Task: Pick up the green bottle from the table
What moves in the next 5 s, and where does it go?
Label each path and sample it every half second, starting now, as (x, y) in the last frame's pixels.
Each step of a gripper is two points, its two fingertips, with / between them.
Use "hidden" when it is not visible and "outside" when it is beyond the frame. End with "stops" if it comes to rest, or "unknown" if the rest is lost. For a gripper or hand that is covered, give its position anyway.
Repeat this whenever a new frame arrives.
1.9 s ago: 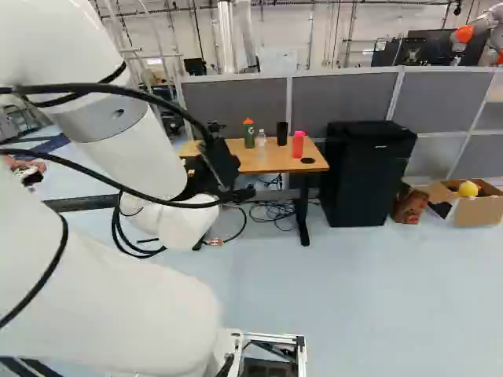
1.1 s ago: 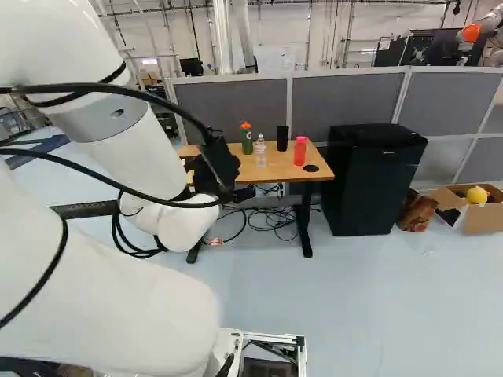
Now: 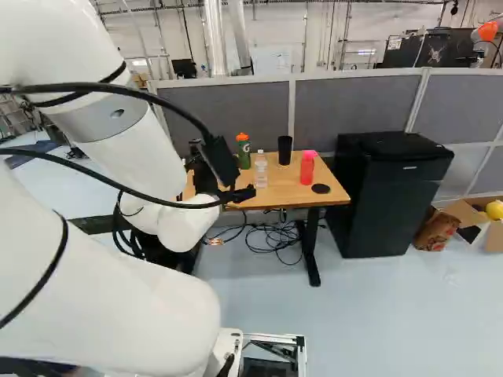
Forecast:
black robot gripper: (191, 163)/(222, 159) (191, 161)/(222, 158) (189, 160)/(221, 157) (192, 148)/(223, 146) (194, 137)/(225, 134) (197, 124)/(226, 122) (200, 108)/(226, 107) (201, 104)/(227, 103) (203, 101)/(228, 99) (204, 97)/(229, 95) (214, 114)/(237, 112)

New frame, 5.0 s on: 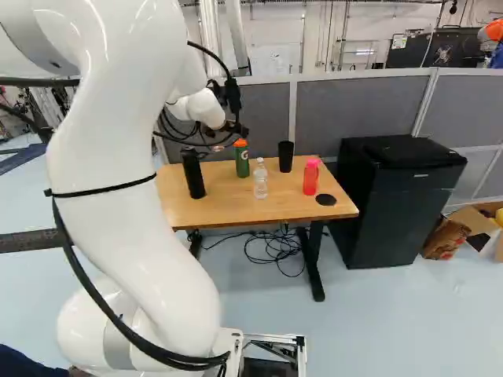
green bottle with orange cap: (241, 159) (241, 159) (241, 159) (241, 159) (241, 159) (241, 158) (240, 154) (239, 148) (238, 142) (237, 135) (236, 131)
black robot gripper: (214, 114)/(237, 112) (225, 133)/(247, 130) (229, 141)/(251, 138) (232, 146)/(254, 144) (234, 150)/(252, 148) (234, 150)/(249, 149) (234, 146)/(247, 145) (233, 140)/(247, 138) (231, 133)/(246, 132) (230, 127)/(245, 125) (229, 123)/(244, 121)

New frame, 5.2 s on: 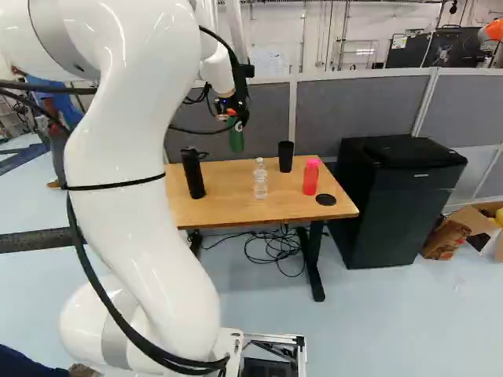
green bottle with orange cap: (235, 130) (234, 132) (233, 134) (231, 135) (231, 135) (231, 135) (231, 136) (230, 137) (232, 144) (234, 153) (237, 161)
black robot gripper: (228, 122)/(244, 120) (227, 123)/(243, 121) (226, 124)/(242, 123) (224, 126)/(240, 124) (224, 126)/(240, 124) (224, 126)/(240, 124) (224, 126)/(240, 125) (223, 128)/(240, 126) (224, 135)/(241, 133) (225, 145)/(243, 142) (227, 154)/(244, 151)

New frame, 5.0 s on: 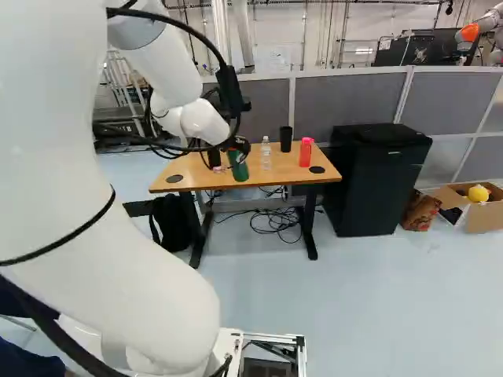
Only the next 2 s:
green bottle with orange cap: (237, 161) (237, 174) (236, 183) (235, 189) (233, 194)
black robot gripper: (227, 154)/(244, 151) (227, 168)/(244, 164) (225, 178)/(243, 174) (224, 185)/(242, 180) (222, 190)/(240, 185)

